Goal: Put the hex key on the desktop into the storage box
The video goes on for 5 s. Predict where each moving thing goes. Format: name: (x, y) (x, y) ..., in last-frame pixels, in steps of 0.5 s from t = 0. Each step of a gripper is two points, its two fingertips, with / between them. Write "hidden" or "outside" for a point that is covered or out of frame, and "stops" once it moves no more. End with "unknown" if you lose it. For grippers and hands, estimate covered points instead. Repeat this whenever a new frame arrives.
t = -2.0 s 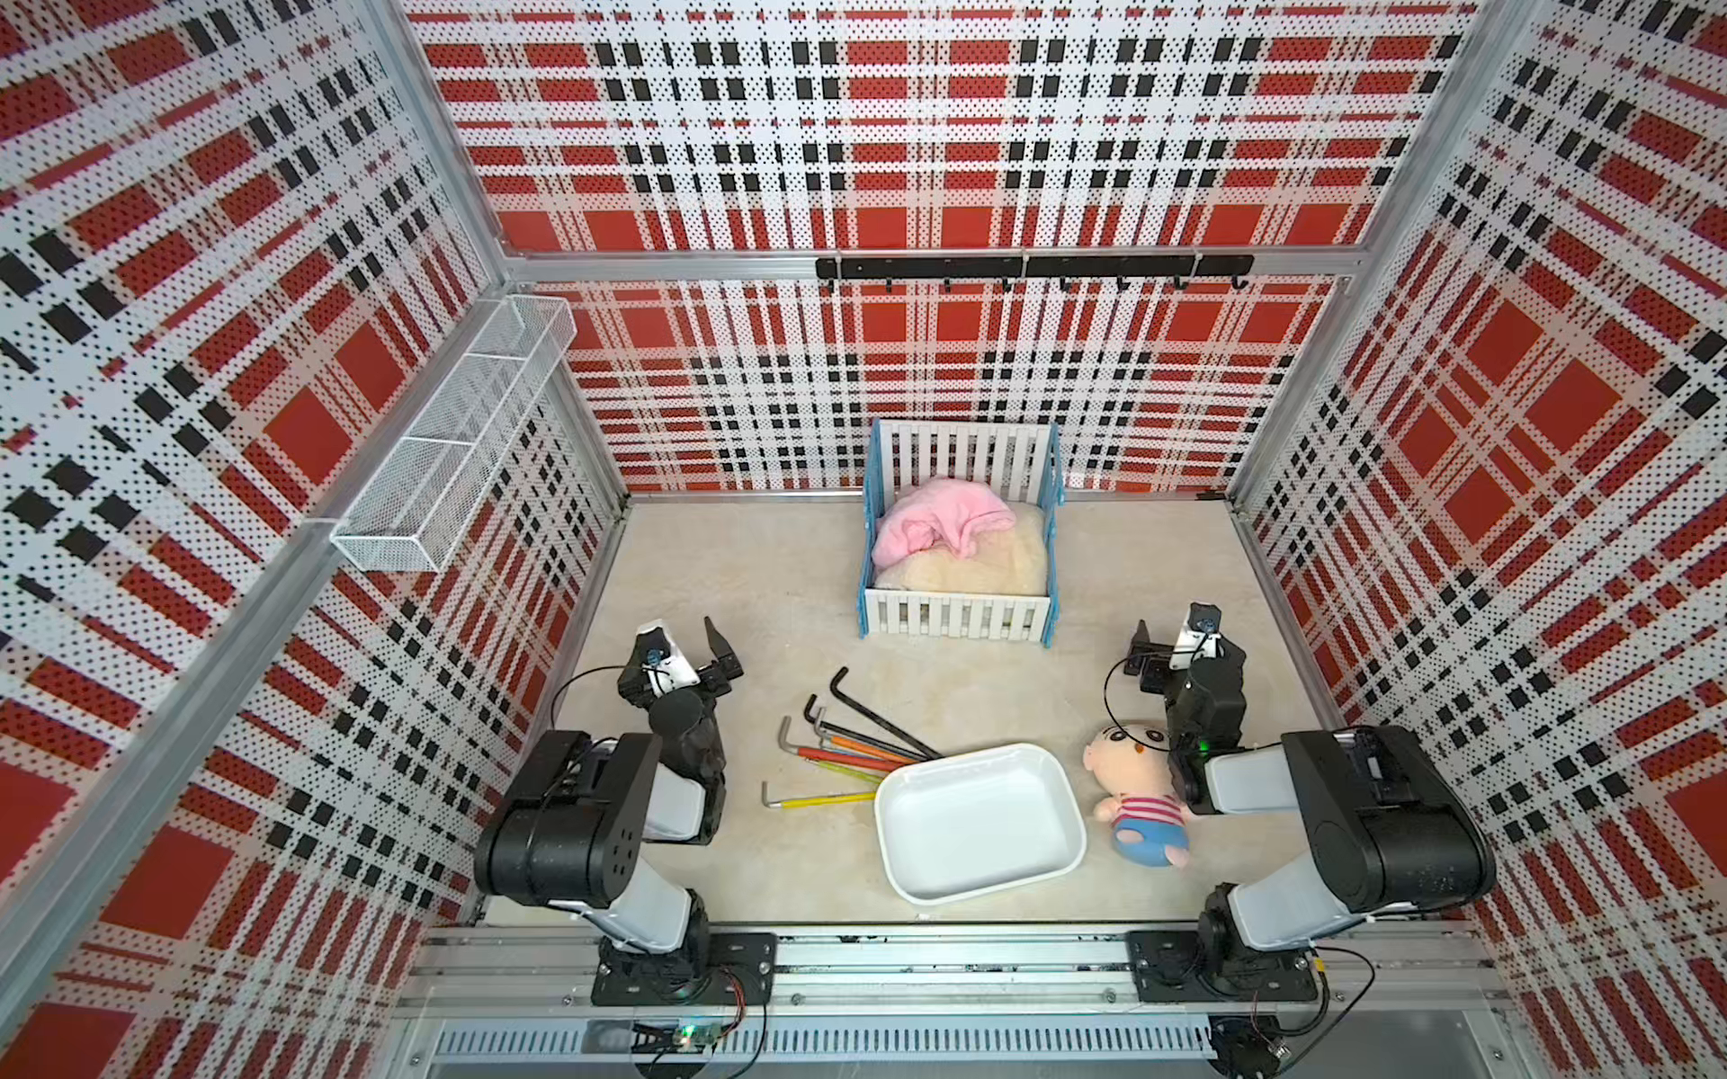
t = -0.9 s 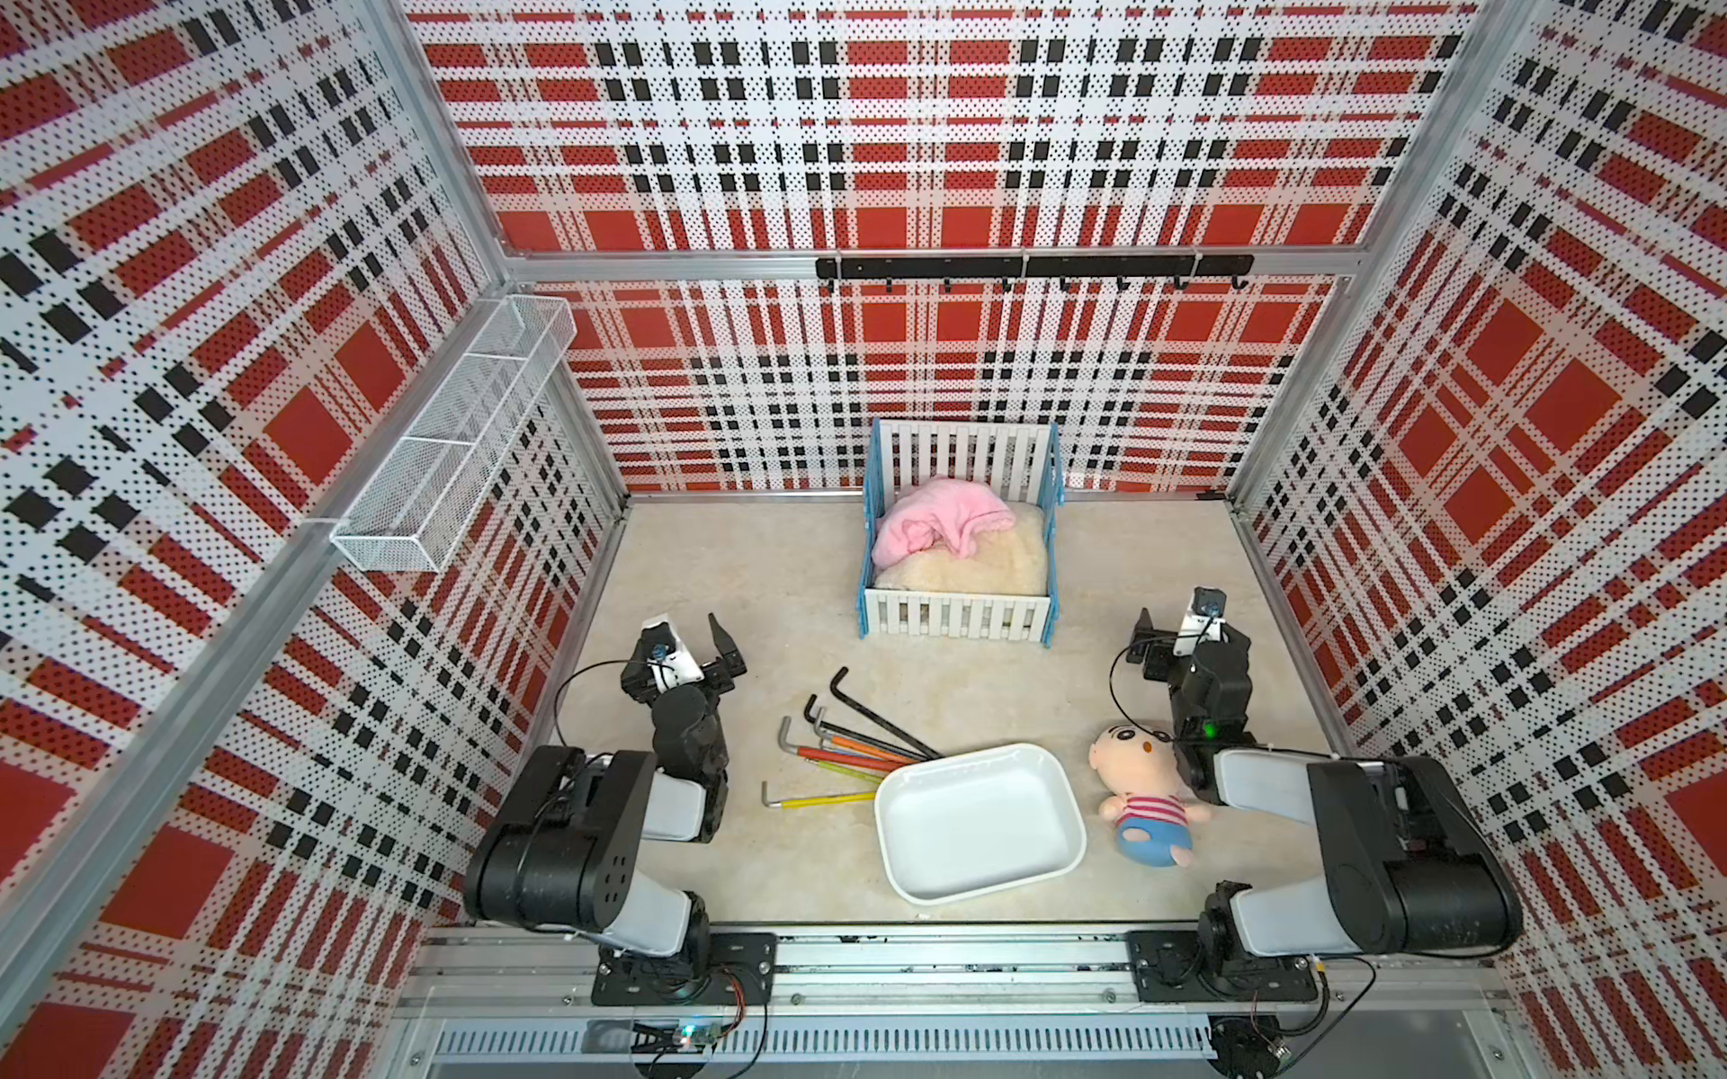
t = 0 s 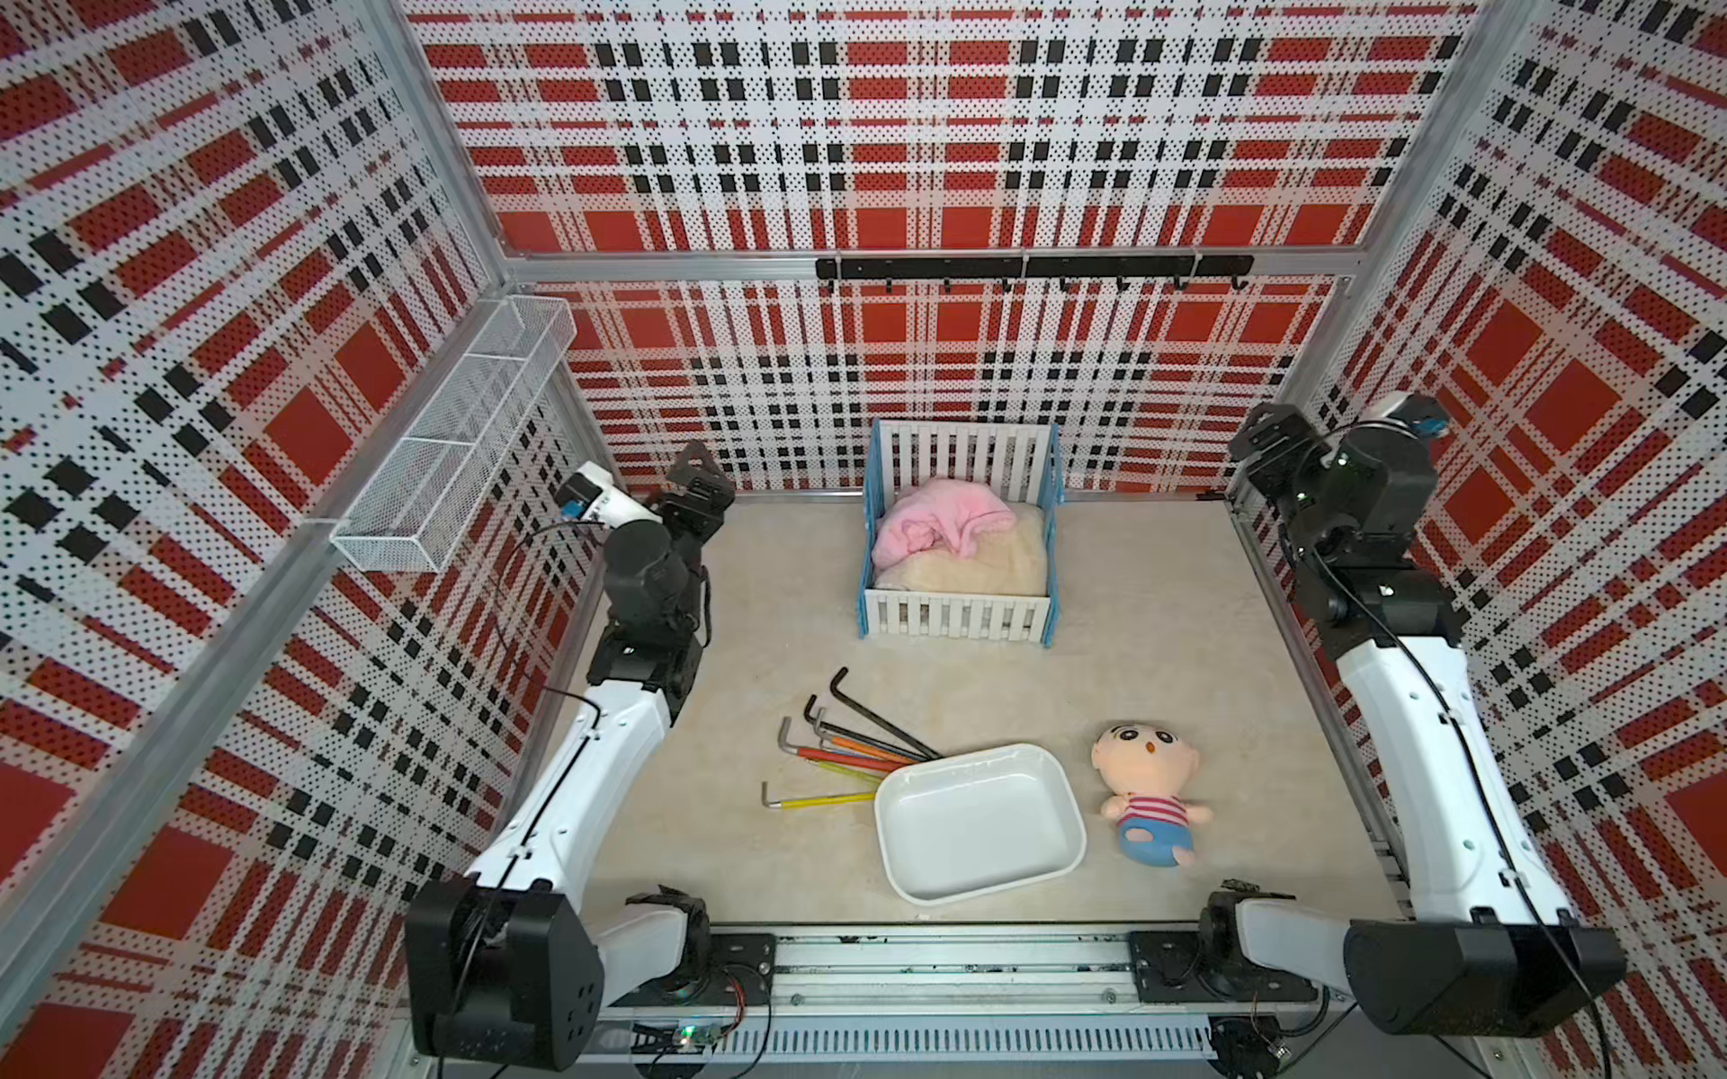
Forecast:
large black hex key: (880, 715) (880, 715) (880, 715) (880, 715) (880, 715) (880, 715) (880, 715) (885, 718) (894, 704) (900, 673) (924, 655)
robot's left gripper: (661, 490)/(700, 443) (775, 590)/(826, 555) (717, 656)/(761, 621) (691, 666)/(739, 635) stops
robot's right gripper: (1259, 409)/(1308, 466) (1010, 486)/(1074, 490) (887, 607)/(928, 583) (857, 654)/(888, 630) (852, 696)/(877, 674) (855, 714)/(873, 697) (858, 716)/(872, 703) (862, 702)/(867, 698) (864, 683)/(868, 678) (867, 646)/(871, 642) (882, 616)/(886, 611)

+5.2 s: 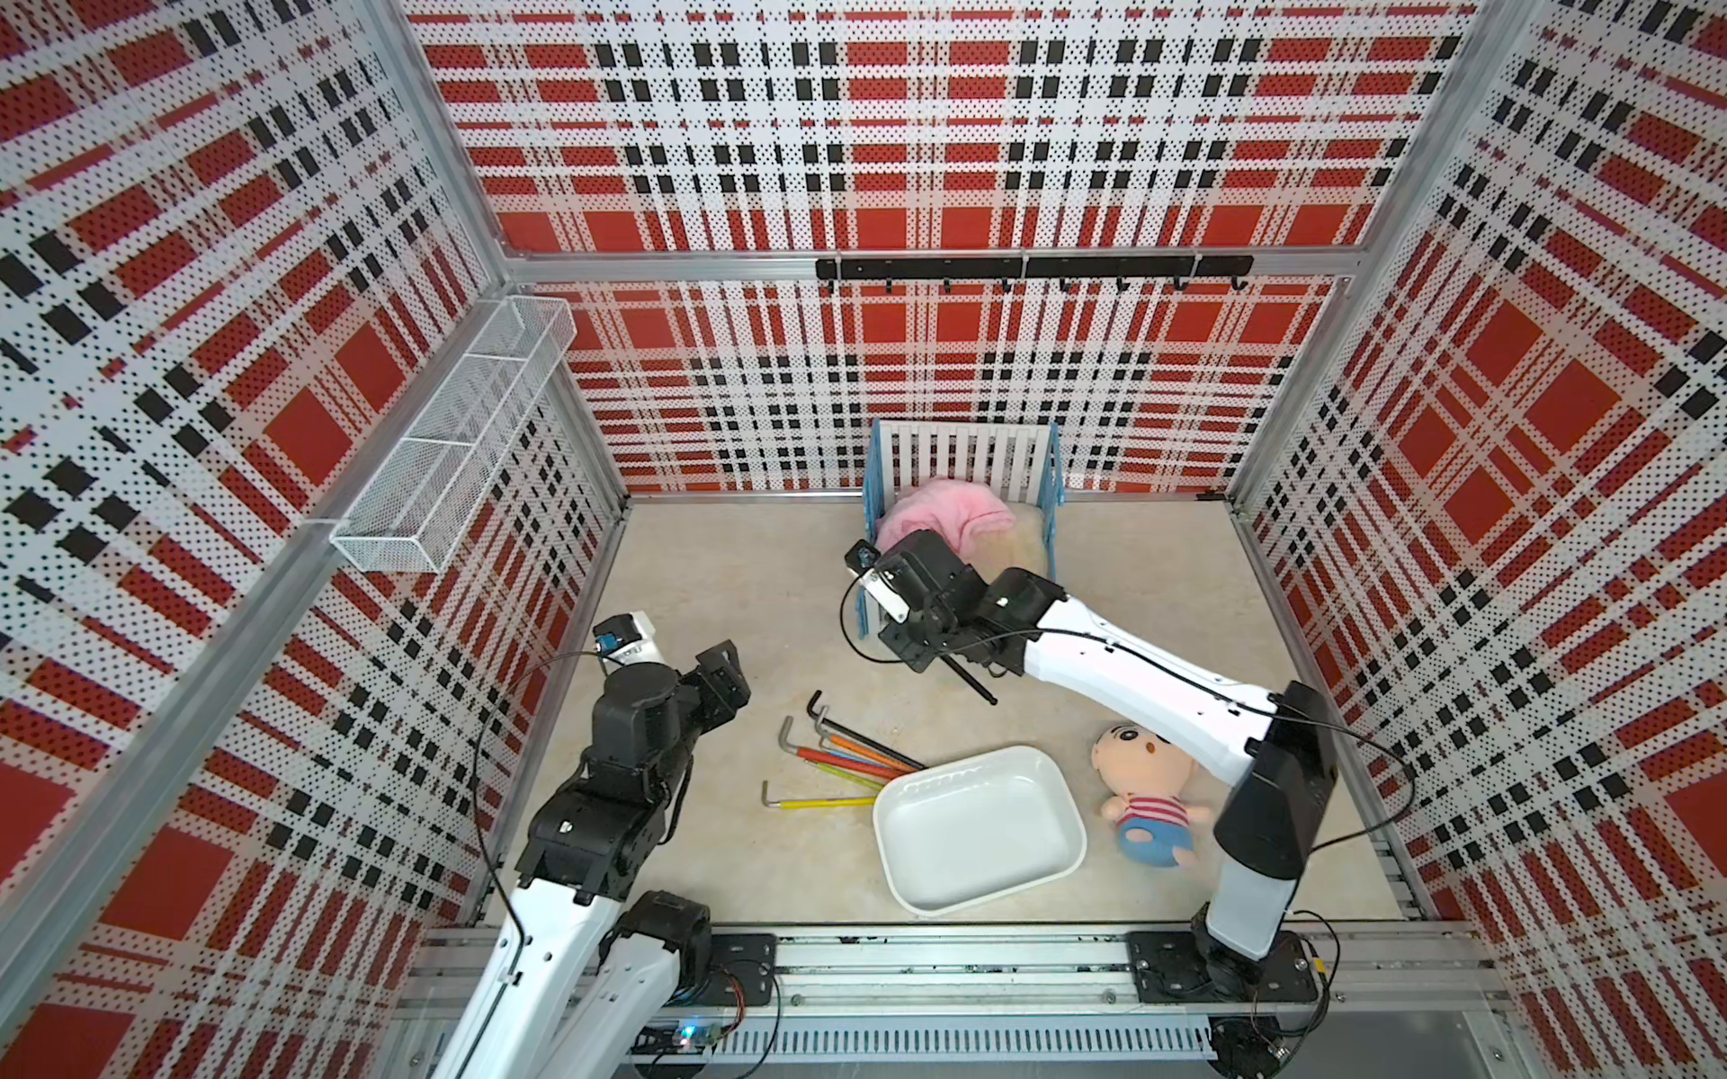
large black hex key: (939, 653) hidden hidden hidden hidden hidden hidden hidden (974, 815) stops
robot's right gripper: (898, 620)/(903, 615) (907, 732)/(910, 725) (921, 782)/(921, 774) (924, 809)/(923, 801) (940, 823)/(939, 816) (944, 827)/(943, 819) (947, 816)/(946, 808) (939, 812)/(941, 783) (917, 739)/(929, 711) (842, 671)/(855, 651) (836, 697)/(848, 678)

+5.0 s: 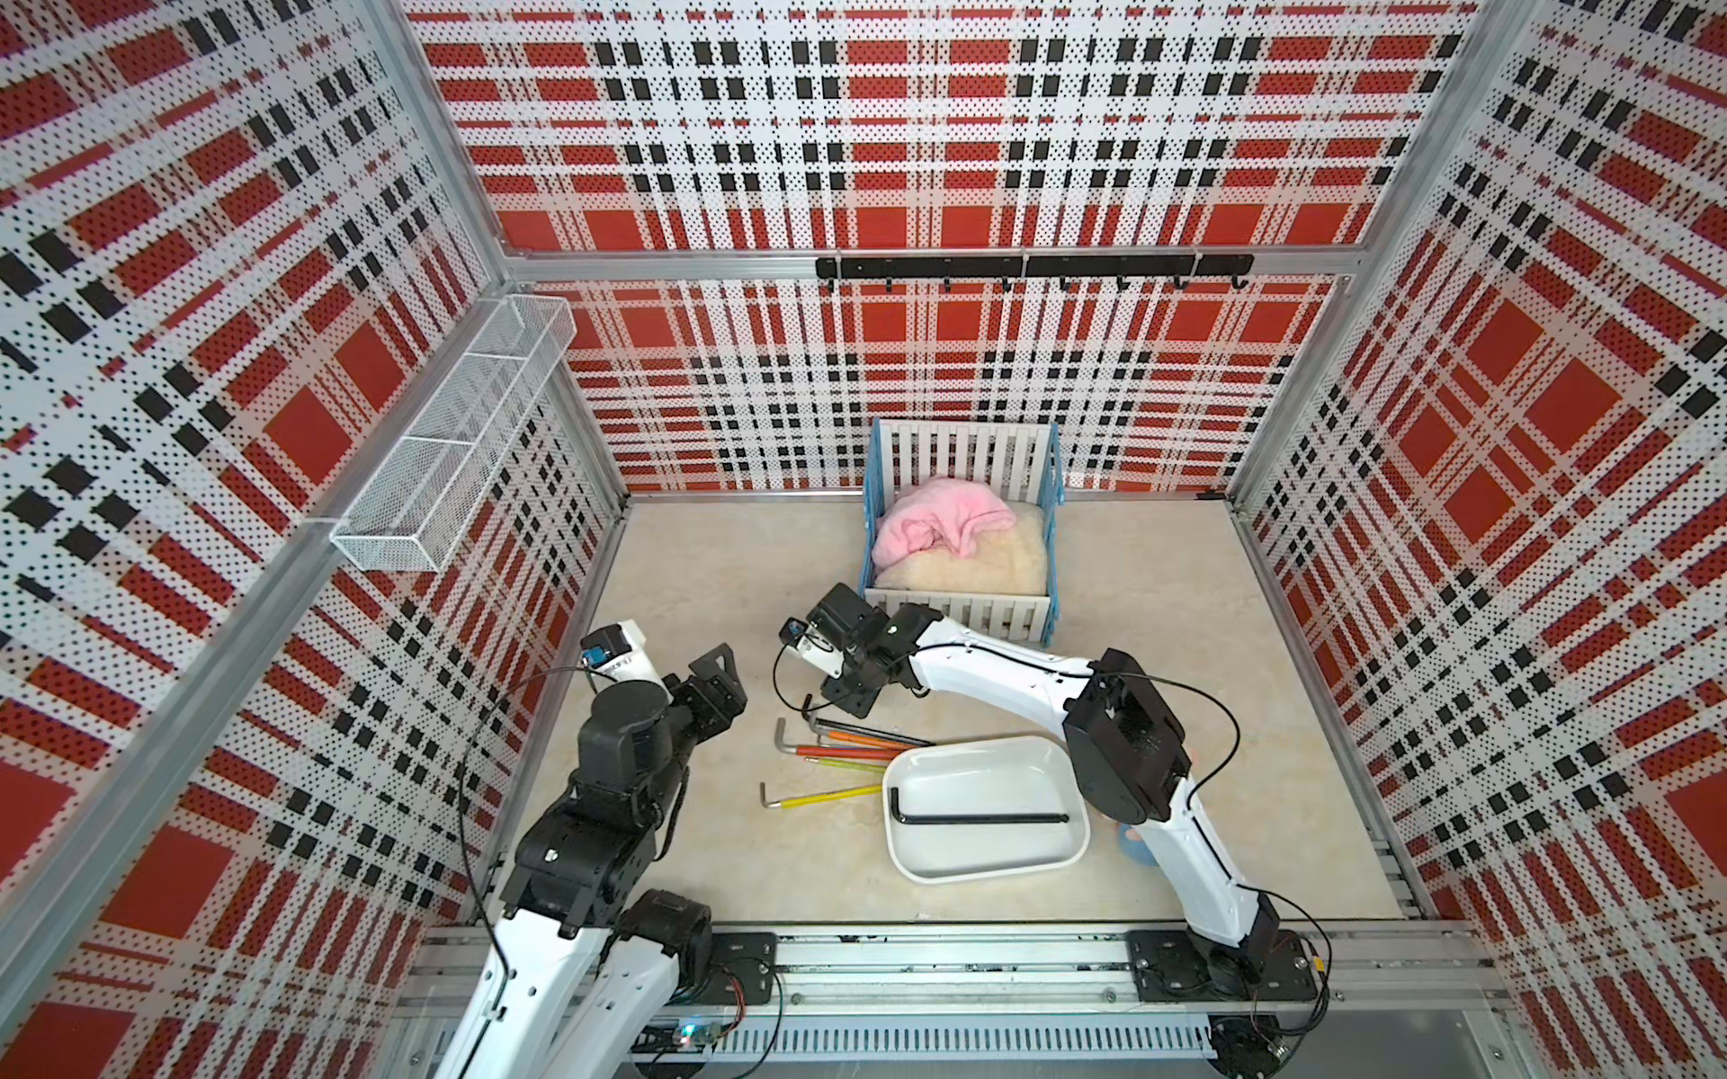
smaller black hex key: (861, 726) (864, 727) (870, 728) (872, 728) (873, 725) (881, 702) (897, 668) (962, 702) hidden hidden hidden
robot's right gripper: (836, 697)/(848, 678) (828, 718)/(840, 696) (834, 733)/(846, 712) (839, 727)/(845, 716) (846, 714)/(848, 710) (850, 689)/(853, 685) (866, 656)/(869, 652) (919, 673)/(921, 669) (945, 779)/(946, 774) (954, 798)/(954, 792) (950, 805)/(949, 800)

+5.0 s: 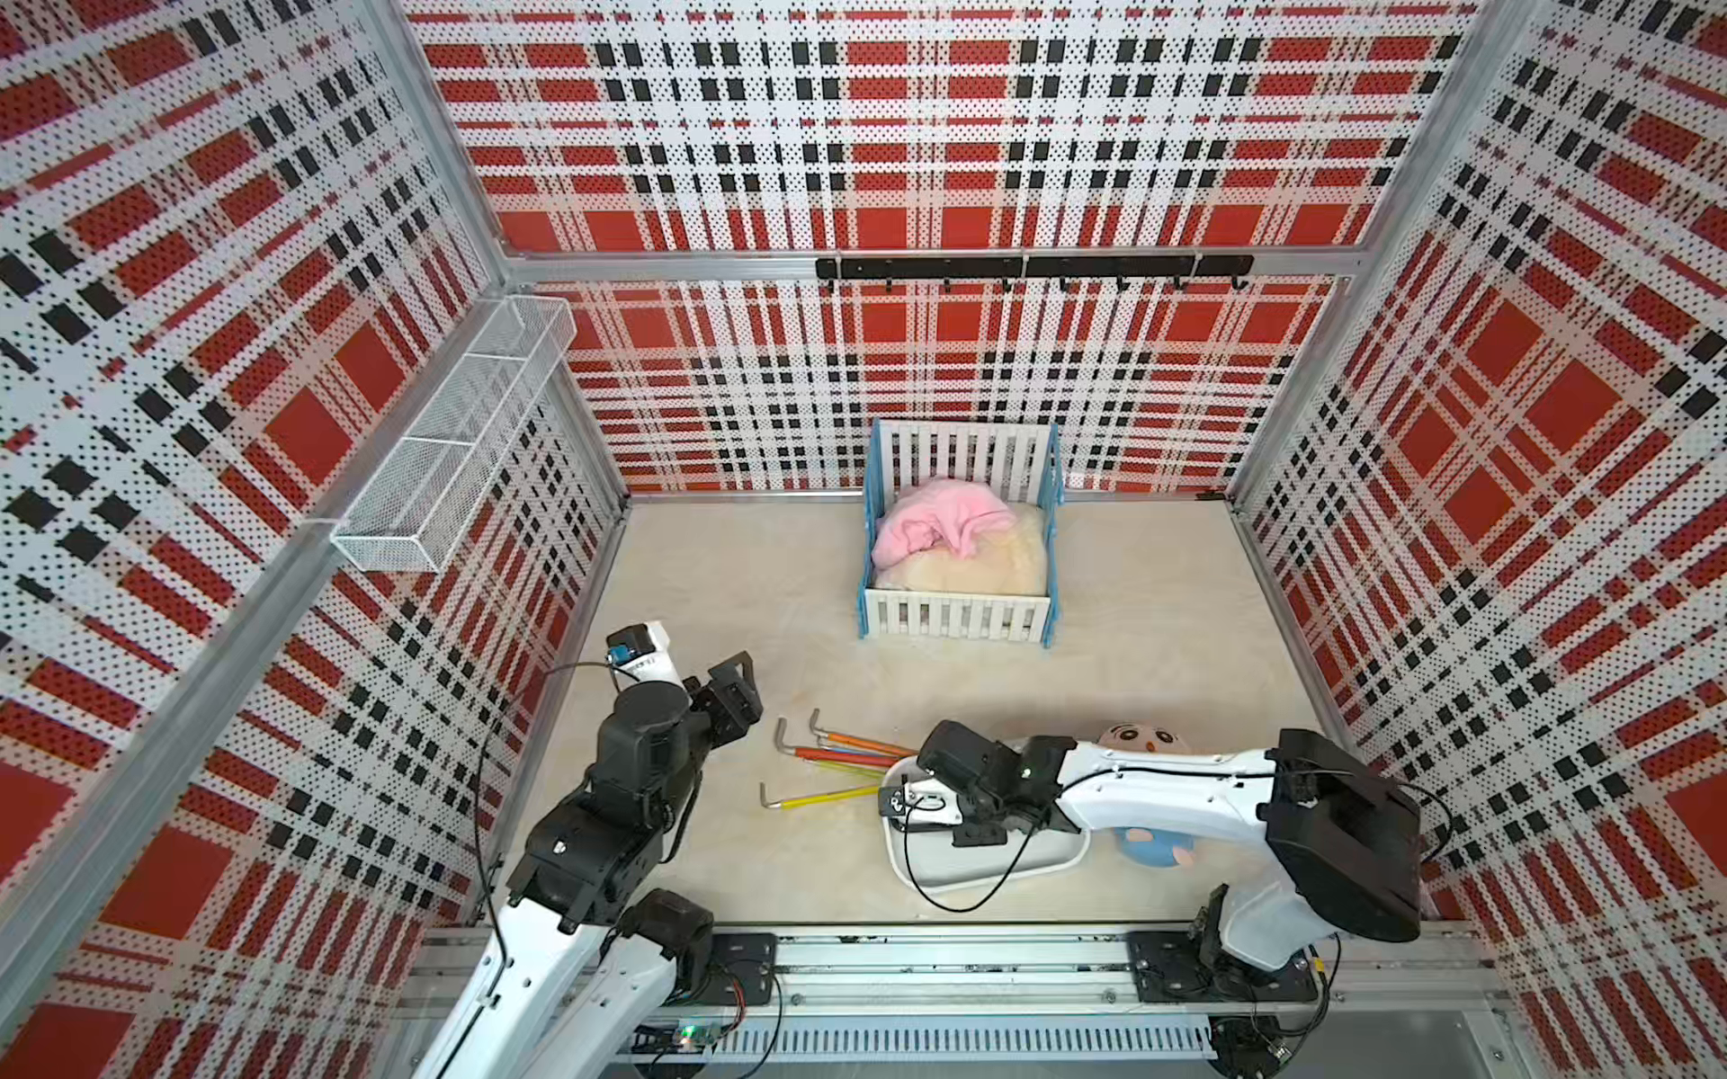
robot's right gripper: (950, 805)/(949, 800) (950, 811)/(950, 805) (944, 816)/(944, 800) (923, 793)/(924, 777) (874, 701)/(881, 678) (839, 720)/(845, 700) (831, 726)/(838, 707) (838, 739)/(845, 722) (843, 744)/(851, 727) stops

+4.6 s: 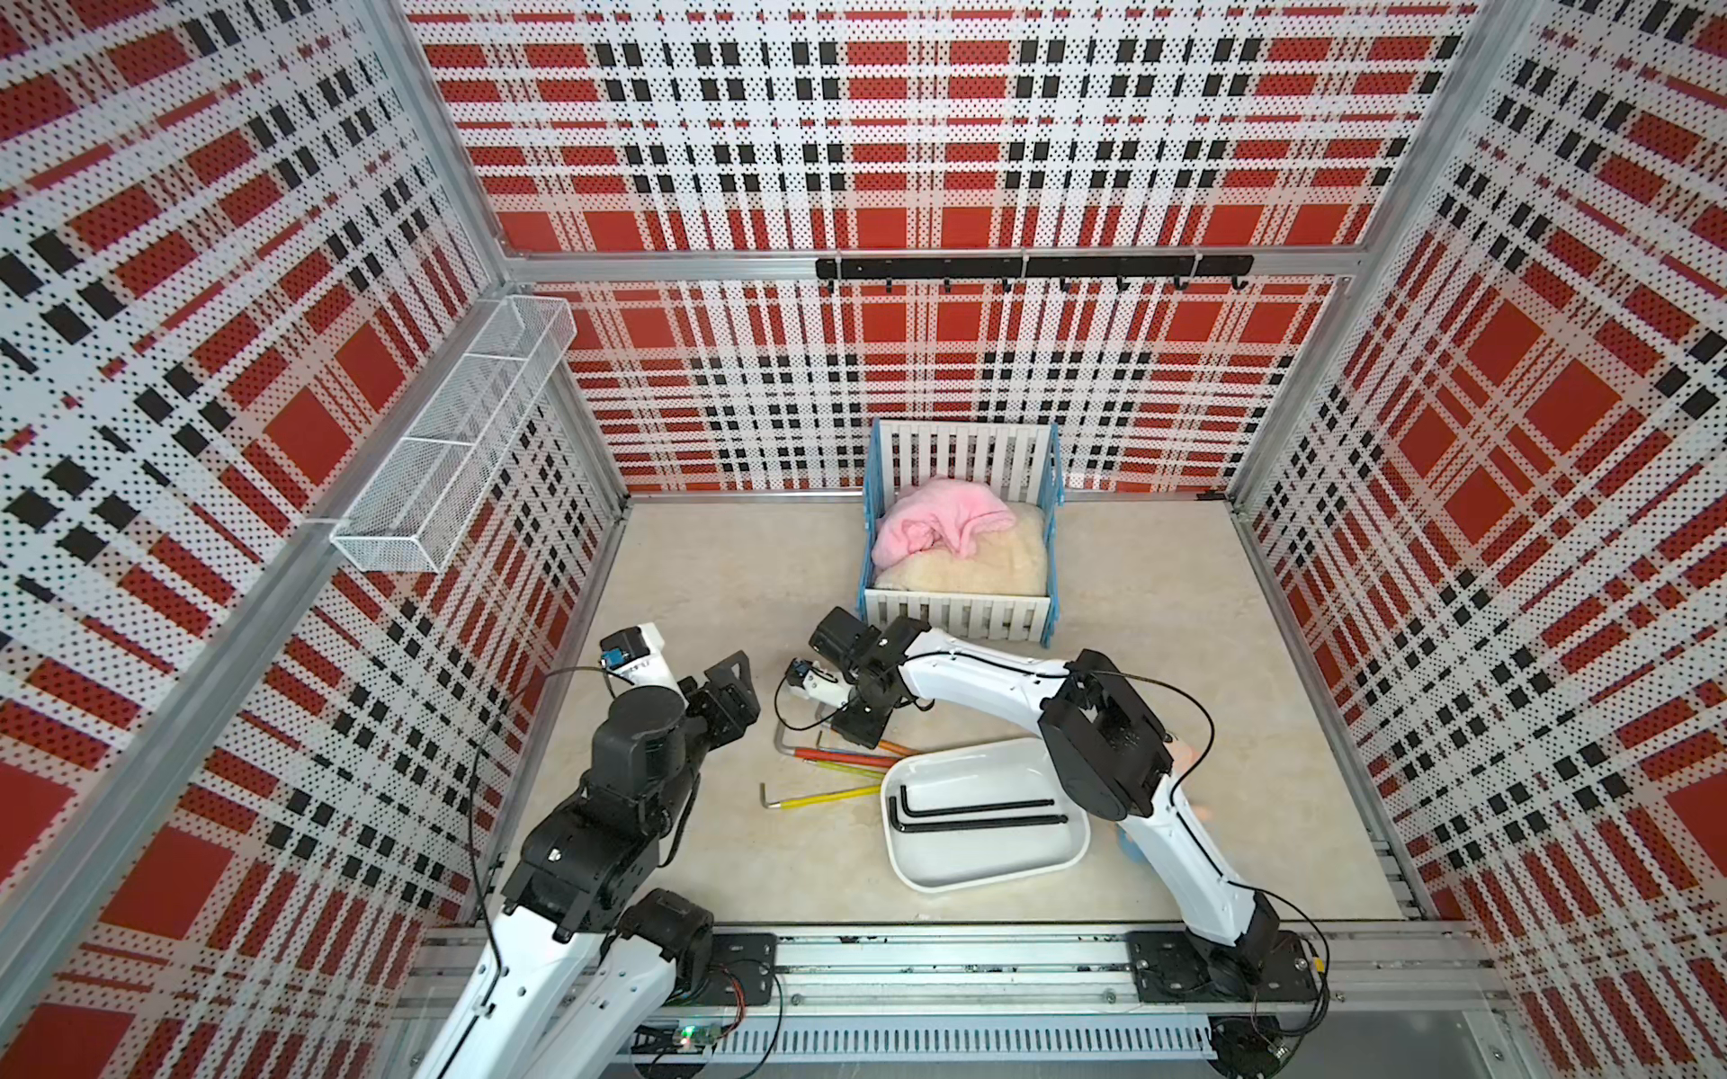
orange hex key: (869, 736) (871, 733) (873, 730) (881, 716) (898, 686) (935, 680) (961, 680) hidden hidden hidden hidden
robot's right gripper: (850, 737)/(858, 722) (852, 736)/(859, 723) (855, 732)/(858, 726) (859, 707)/(862, 701) (870, 672)/(873, 666) (885, 639)/(889, 632) (932, 688)/(935, 681) (947, 775)/(948, 766) (945, 793)/(944, 785) (952, 814)/(951, 806) (949, 822)/(949, 807)

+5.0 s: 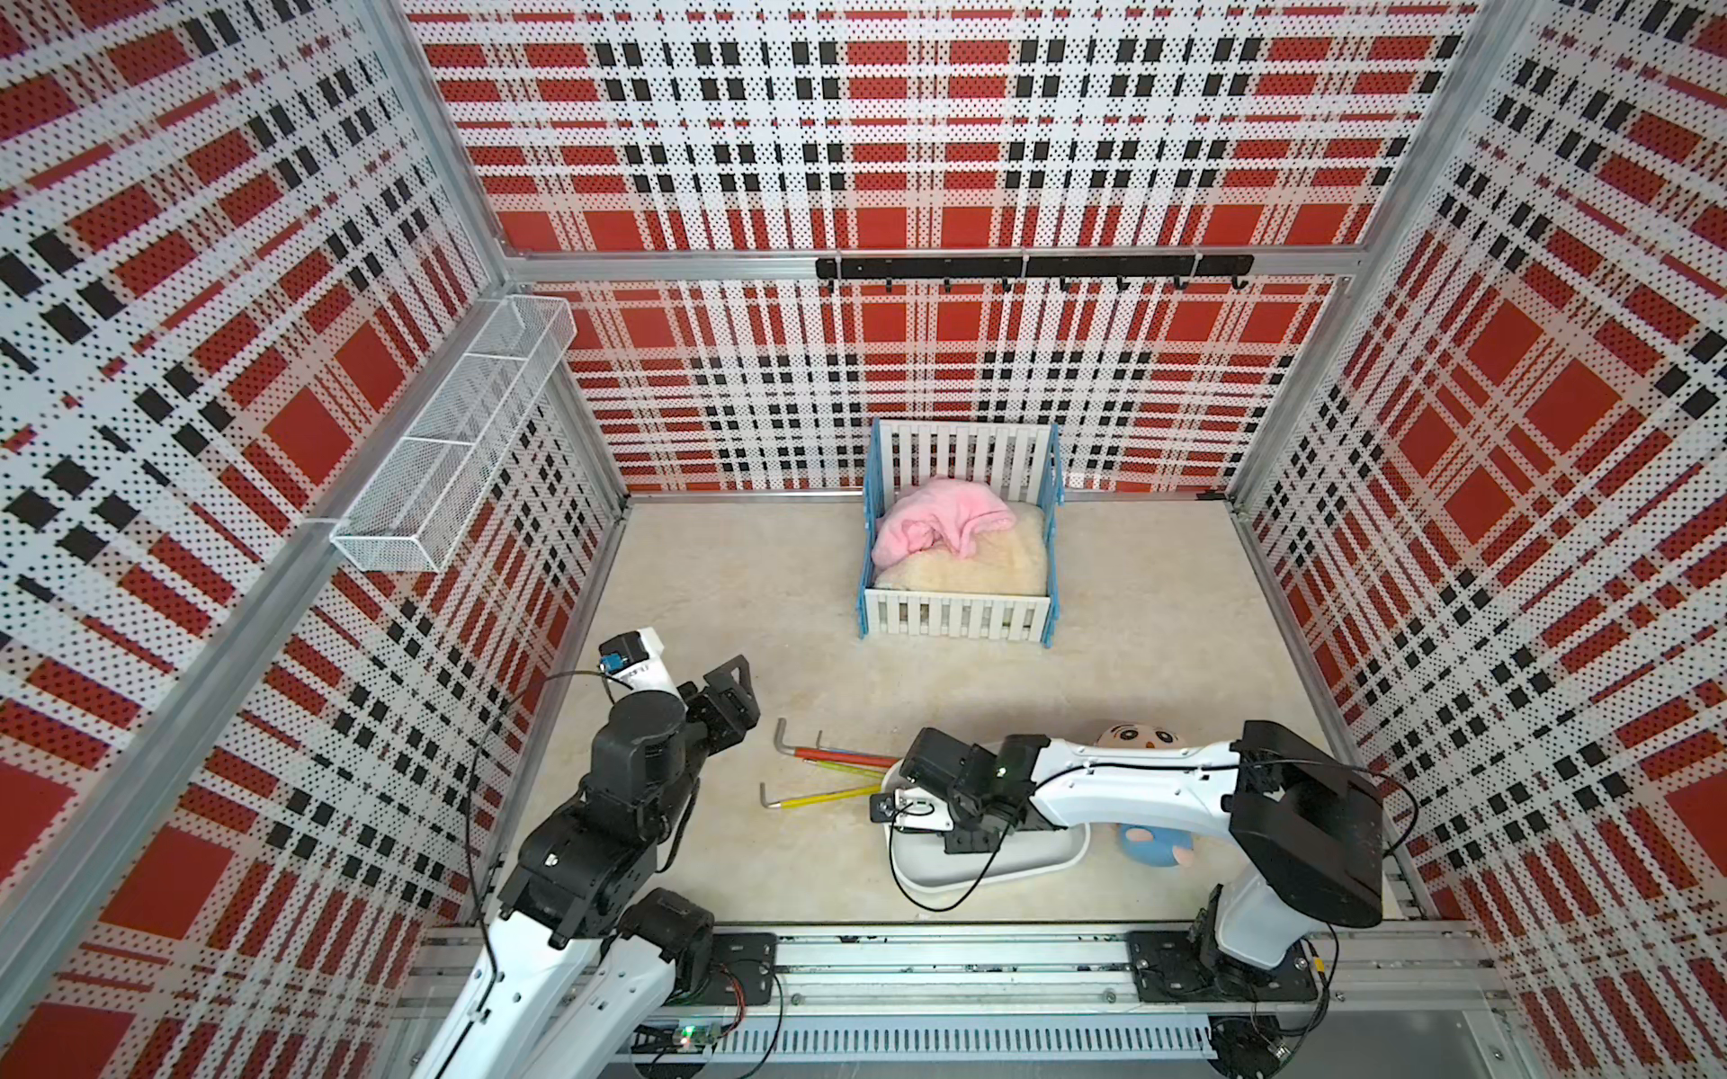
robot's right gripper: (949, 822)/(949, 807) (937, 804)/(937, 783) (874, 740)/(878, 717) (822, 741)/(825, 723) (797, 747)/(802, 730) (805, 755)/(809, 738) (818, 757)/(823, 740) (824, 751)/(829, 735) (823, 744)/(826, 737) (824, 738)/(827, 731) (821, 719)/(824, 711)

